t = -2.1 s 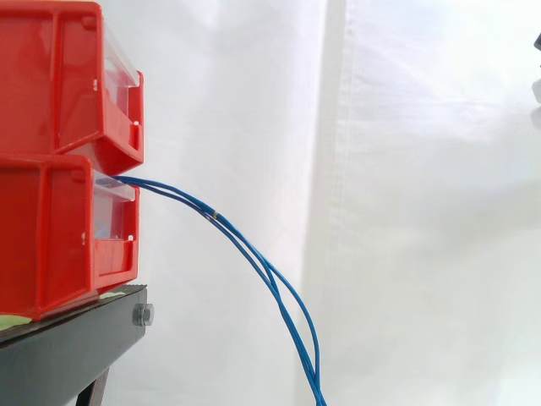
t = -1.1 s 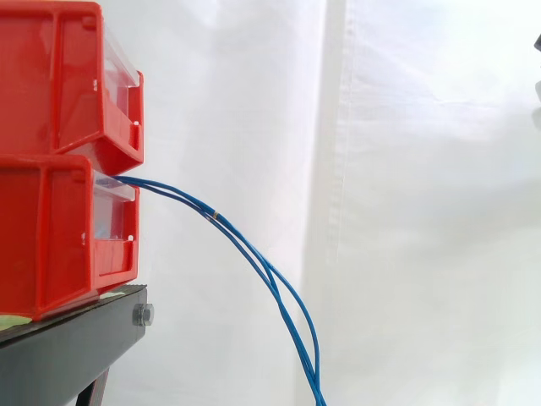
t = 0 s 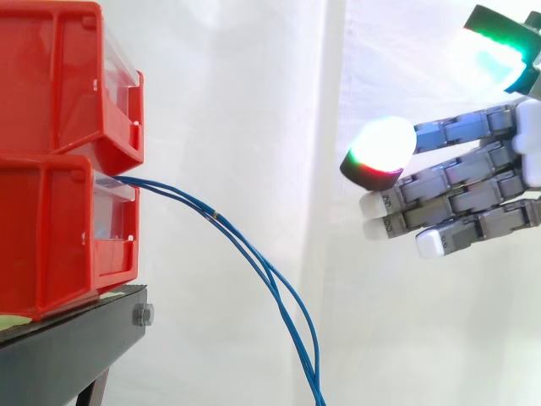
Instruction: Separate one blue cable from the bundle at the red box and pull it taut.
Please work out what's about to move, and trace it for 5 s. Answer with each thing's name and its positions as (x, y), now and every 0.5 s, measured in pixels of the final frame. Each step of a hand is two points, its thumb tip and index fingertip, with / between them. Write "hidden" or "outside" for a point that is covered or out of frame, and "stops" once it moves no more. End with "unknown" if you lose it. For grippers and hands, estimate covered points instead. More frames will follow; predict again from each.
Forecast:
five-fingered robot hand: (482, 64)/(380, 147) (429, 140)/(330, 217) (403, 165)/(303, 239) (351, 214)/(249, 290) (333, 233)/(229, 310) (319, 258)/(214, 333) (307, 252)/(206, 324) (302, 232)/(204, 301) (294, 227)/(200, 292) (288, 226)/(208, 289) (282, 225)/(215, 286)

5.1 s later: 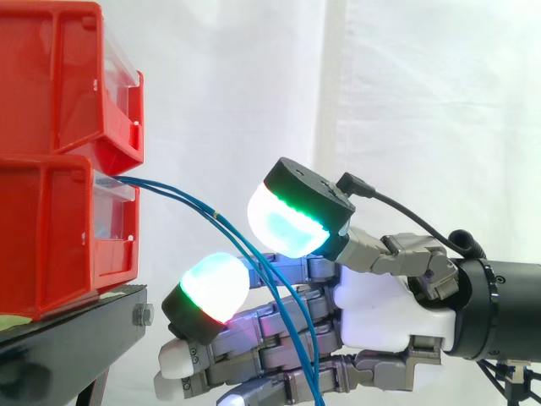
blue cable: (261, 257) (262, 256) (267, 253) (274, 249) (279, 246) (280, 246) (279, 246) (282, 244) (285, 240) stops
bundle of blue cables: (256, 263) (257, 262) (261, 259) (268, 255) (272, 252) (272, 252) (272, 251) (276, 248) (279, 243) stops
five-fingered robot hand: (281, 225)/(216, 285) (278, 218)/(217, 275) (275, 208)/(218, 265) (272, 198)/(219, 255) (269, 193)/(218, 249) (268, 192)/(217, 247) (267, 198)/(218, 245) (271, 207)/(223, 242) (277, 205)/(225, 238) (273, 201)/(226, 236) (269, 198)/(227, 234)

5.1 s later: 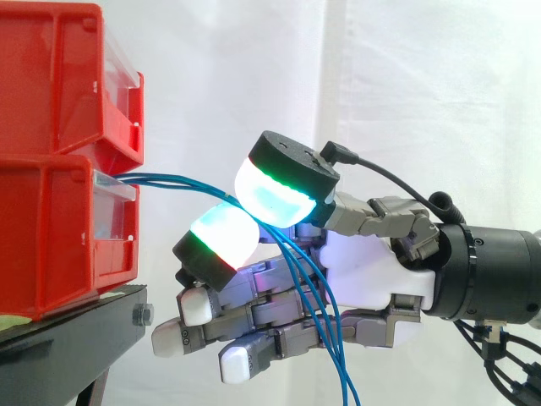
blue cable: (283, 237) (286, 233) (289, 230) (290, 230) (299, 235) (295, 229) (287, 225) (287, 236) (289, 231) (288, 226) (286, 220)
bundle of blue cables: (277, 239) (281, 236) (284, 233) (285, 233) (292, 237) (288, 232) (282, 230) (283, 242) (283, 238) (282, 233) (281, 226)
five-fingered robot hand: (268, 197)/(227, 233) (268, 192)/(229, 229) (267, 186)/(230, 224) (268, 187)/(231, 224) (268, 189)/(231, 228) (266, 188)/(230, 226) (262, 189)/(225, 226) (265, 204)/(230, 239) (265, 203)/(231, 237) (286, 228)/(237, 236) (279, 201)/(239, 232)

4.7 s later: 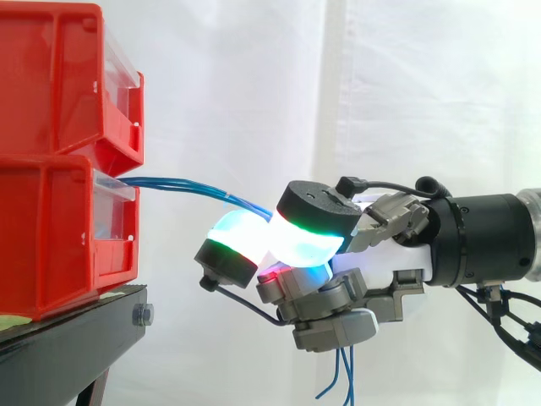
blue cable: (287, 225) (286, 217) (287, 209) (289, 222) (297, 230) (292, 226) (292, 224) (294, 221) (296, 219) stops
bundle of blue cables: (281, 231) (281, 222) (281, 213) (284, 231) (286, 255) (285, 247) (286, 240) (288, 234) (289, 227) stops
five-fingered robot hand: (299, 244)/(241, 235) (265, 172)/(238, 229) (255, 175)/(234, 216) (271, 212)/(243, 245) (304, 273)/(256, 285) (290, 242)/(256, 284) (282, 222)/(255, 275) (279, 210)/(254, 258) (275, 197)/(253, 242) (269, 190)/(256, 247) (264, 181)/(254, 248)

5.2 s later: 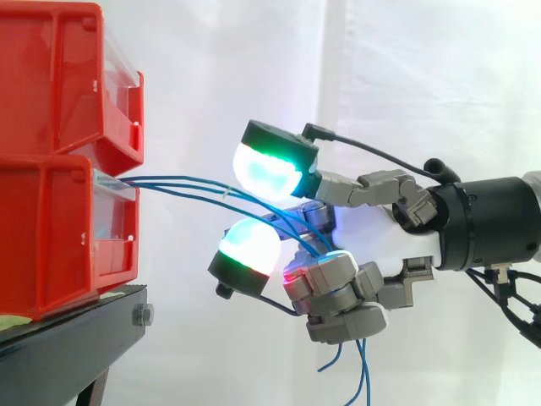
blue cable: (297, 218) (292, 221) (291, 222) (299, 233) (301, 254) (319, 258) (316, 207) (310, 167) (310, 170) (313, 190) (316, 209)
bundle of blue cables: (290, 228) (290, 222) (288, 222) (297, 235) (300, 256) (317, 260) (314, 209) (309, 170) (309, 174) (311, 195) (312, 216)
five-fingered robot hand: (262, 175)/(251, 244) (265, 189)/(251, 231) (261, 189)/(248, 232) (273, 204)/(260, 247) (284, 230)/(273, 277) (311, 235)/(302, 284) (293, 177)/(280, 225) (274, 131)/(257, 178) (276, 134)/(258, 182) (286, 159)/(266, 207) (294, 183)/(270, 228)

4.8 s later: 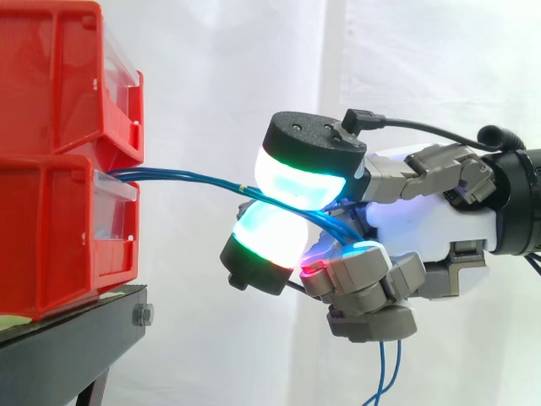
blue cable: (314, 212) (318, 204) (322, 191) (323, 180) (324, 174) (326, 171) (328, 171) (329, 171) stops
bundle of blue cables: (312, 217) (311, 213) (309, 205) (308, 195) (307, 190) (308, 188) (309, 188) (310, 189) (310, 190) (308, 195) (309, 198)
five-fingered robot hand: (294, 185)/(272, 231) (294, 180)/(268, 222) (295, 172)/(262, 205) (313, 185)/(259, 191) (316, 183)/(258, 184) (301, 160)/(259, 179) (297, 156)/(260, 178) (296, 157)/(260, 178) (296, 154)/(260, 179) (294, 140)/(260, 184) (287, 148)/(260, 185)

